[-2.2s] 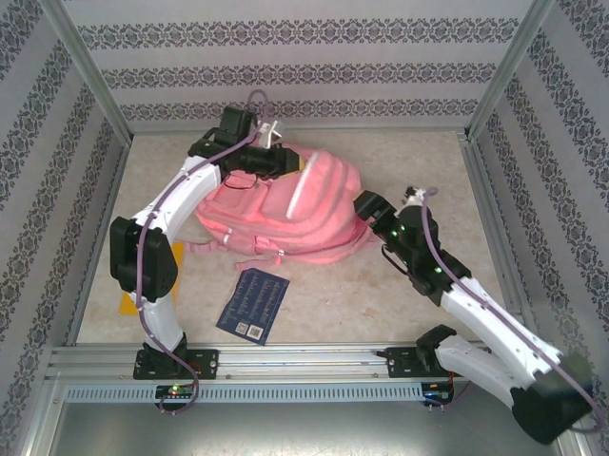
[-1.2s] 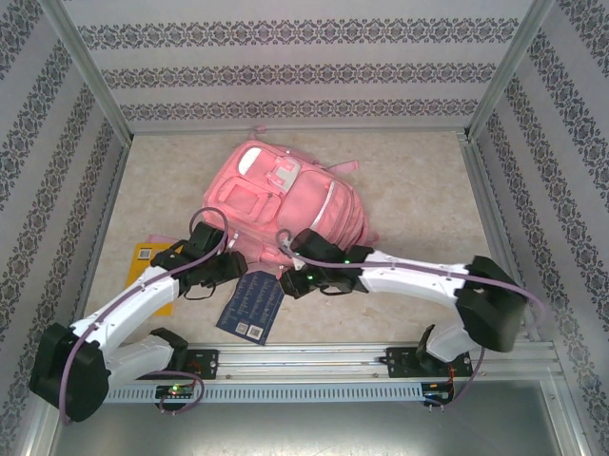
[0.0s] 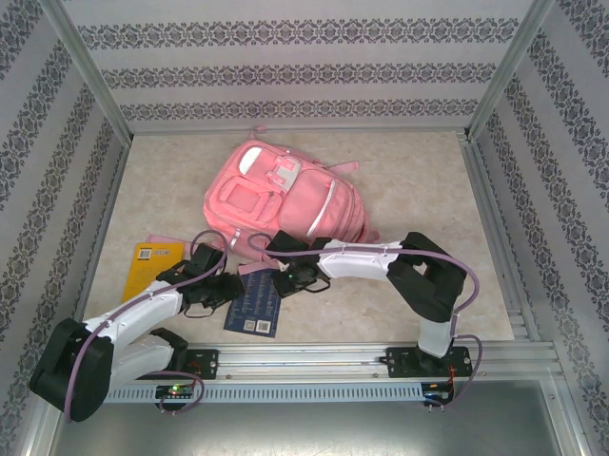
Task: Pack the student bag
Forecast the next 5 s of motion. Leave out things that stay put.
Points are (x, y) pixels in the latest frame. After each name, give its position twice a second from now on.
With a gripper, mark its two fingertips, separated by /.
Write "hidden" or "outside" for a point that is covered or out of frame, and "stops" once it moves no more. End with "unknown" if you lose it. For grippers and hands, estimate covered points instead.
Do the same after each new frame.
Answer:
dark blue book: (254, 302) (285, 295) (287, 295) (289, 296) (292, 296) (296, 296) (301, 275) (304, 253) (307, 243) (310, 233) (304, 207)
robot's left gripper: (232, 296)/(242, 292) (259, 296)/(262, 294) (260, 295)/(264, 293) (263, 295)/(266, 293) (265, 295)/(269, 293) (256, 285)/(268, 280) (269, 273)/(287, 269) (290, 256)/(303, 252) (302, 232)/(303, 229) (303, 231)/(303, 230) (290, 203)/(290, 203)
robot's right gripper: (282, 289)/(285, 287) (294, 289)/(305, 289) (304, 290)/(315, 291) (303, 290)/(311, 291) (298, 288)/(305, 291) (303, 292)/(305, 292) (313, 277)/(314, 278) (314, 248)/(315, 249) (322, 239)/(323, 239) (325, 238)/(326, 239) (319, 231)/(323, 237)

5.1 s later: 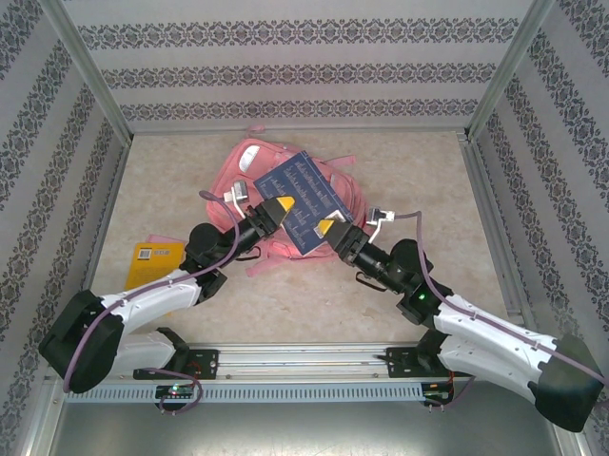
pink backpack: (286, 200) (286, 200) (286, 200) (286, 200) (288, 200) (293, 219) (293, 232) (289, 233) (288, 233) (286, 235) (284, 239)
dark blue book: (303, 202) (307, 204) (342, 206) (386, 227) (396, 237) (397, 239) (379, 239) (373, 236) (373, 236) (362, 240) (347, 245)
robot's left gripper: (292, 200)/(292, 200) (297, 202)/(297, 201) (306, 206)/(309, 203) (318, 197)/(334, 198) (329, 211)/(332, 211) (320, 218)/(321, 218) (312, 230)/(315, 231) (326, 219)/(344, 232) (343, 241)/(353, 250) (340, 230)/(340, 230) (303, 203)/(304, 203)
robot's right gripper: (320, 224)/(324, 230) (320, 214)/(323, 219) (338, 218)/(339, 219) (393, 237)/(394, 238) (396, 246)/(398, 248) (401, 246)/(404, 247) (377, 240)/(378, 241) (371, 238)/(372, 240) (371, 238)/(371, 241) (371, 245)/(371, 247) (361, 262)/(362, 263)

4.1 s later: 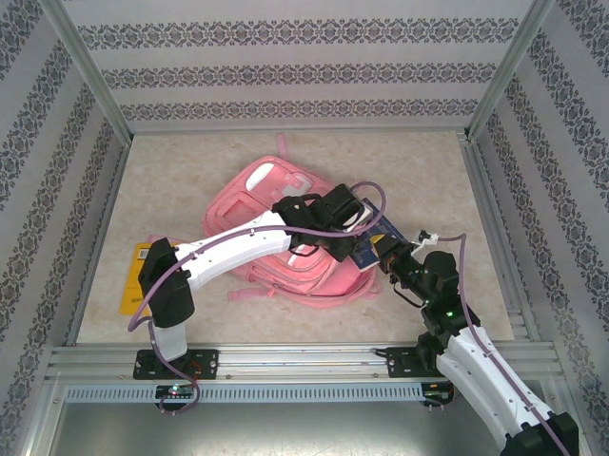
dark blue book: (373, 236) (359, 241) (344, 246) (331, 244) (318, 233) (305, 222) hidden hidden hidden (295, 228) hidden
robot's left gripper: (346, 243)/(349, 246) (329, 217)/(330, 217) (303, 204)/(304, 205) (305, 208)/(305, 208) (306, 208)/(306, 208) (300, 200)/(301, 200) (305, 203)/(305, 203) (311, 203)/(311, 203) (308, 197)/(309, 197) (318, 221)/(318, 221) (342, 234)/(342, 234)
robot's right gripper: (371, 238)/(371, 241) (369, 250)/(369, 252) (358, 261)/(359, 263) (337, 248)/(337, 251) (312, 226)/(312, 228) (311, 229)/(312, 231) (292, 222)/(293, 224) (261, 201)/(266, 212) (287, 214)/(297, 230) (362, 228)/(371, 240) (371, 248)/(388, 257)

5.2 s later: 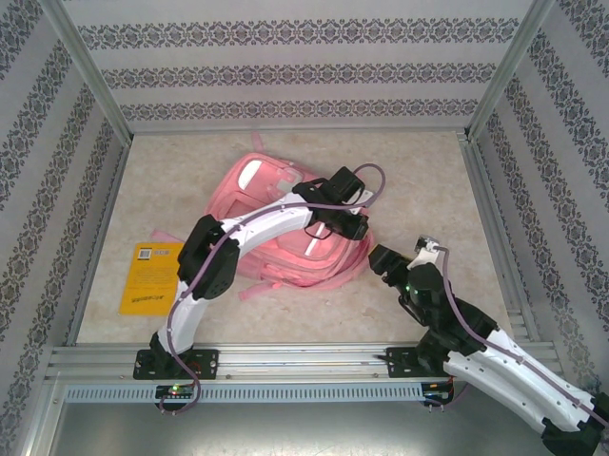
pink backpack: (286, 222) (295, 225) (301, 224) (303, 218) (310, 199) (304, 199) stops
yellow book: (152, 279) (152, 279) (152, 279) (152, 279) (152, 279) (152, 279) (152, 279) (184, 278) (226, 283) (247, 286) (254, 286)
robot's left gripper: (361, 233)/(362, 234) (344, 243)/(359, 250) (271, 270)/(286, 270) (281, 258)/(295, 257) (257, 223)/(273, 220) (159, 251)/(180, 231) (162, 278)/(178, 255) (192, 275)/(207, 251) (247, 280)/(267, 258) (229, 272)/(258, 258) (214, 289)/(237, 273)
robot's right gripper: (375, 246)/(392, 254) (382, 246)/(400, 253) (374, 246)/(392, 252) (373, 247)/(390, 252) (367, 249)/(385, 253) (359, 251)/(377, 255) (357, 252)/(373, 256) (348, 257)/(365, 259) (340, 257)/(356, 260) (313, 269)/(323, 269) (274, 282)/(282, 282)

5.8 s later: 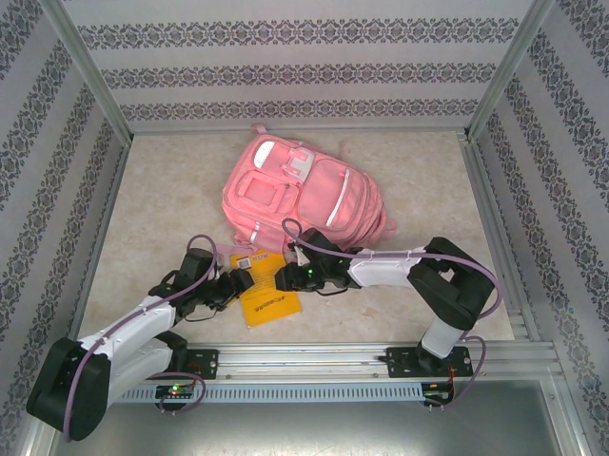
yellow book: (265, 287) (265, 287) (265, 288) (265, 288) (263, 288) (263, 288) (261, 287) (258, 284) (258, 264) (262, 244) (266, 225)
robot's left gripper: (239, 295)/(253, 284) (240, 297)/(254, 286) (241, 297)/(255, 286) (241, 297)/(255, 286) (241, 297)/(255, 287) (241, 297)/(254, 287) (235, 298)/(253, 287) (216, 293)/(238, 280) (239, 275)/(246, 266) (245, 261)/(247, 258) (250, 241)/(251, 238)
robot's right gripper: (277, 285)/(288, 285) (285, 280)/(297, 281) (284, 284)/(295, 285) (277, 284)/(288, 285) (268, 280)/(277, 284) (261, 283)/(273, 289) (264, 281)/(270, 284) (262, 276)/(265, 278) (262, 263)/(265, 265) (268, 251)/(276, 259) (304, 237)/(318, 245)

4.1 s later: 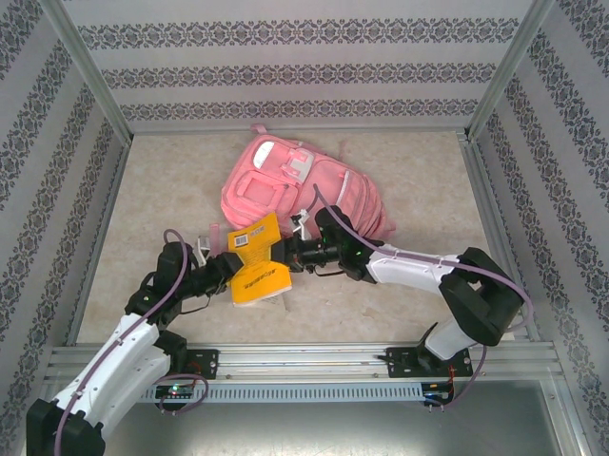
yellow book: (259, 259) (263, 240) (267, 221) (273, 208) (285, 217) (301, 226) (305, 234) (314, 238) (358, 245) (402, 252) (404, 251)
robot's left gripper: (241, 270)/(246, 263) (246, 260)/(247, 257) (252, 235)/(253, 233) (255, 204)/(259, 205) (282, 228)/(284, 232) (298, 240)/(300, 243) (300, 250)/(300, 253) (302, 249)/(304, 266) (298, 207)/(319, 230) (319, 198)/(337, 206) (341, 204)/(353, 207)
robot's right gripper: (264, 259)/(267, 261) (271, 249)/(282, 257) (305, 237)/(319, 244) (313, 233)/(326, 238) (342, 214)/(351, 230) (332, 215)/(337, 235) (326, 218)/(331, 232) (336, 232)/(338, 235) (385, 236)/(388, 239) (412, 248)/(416, 251) (415, 248)/(419, 251)

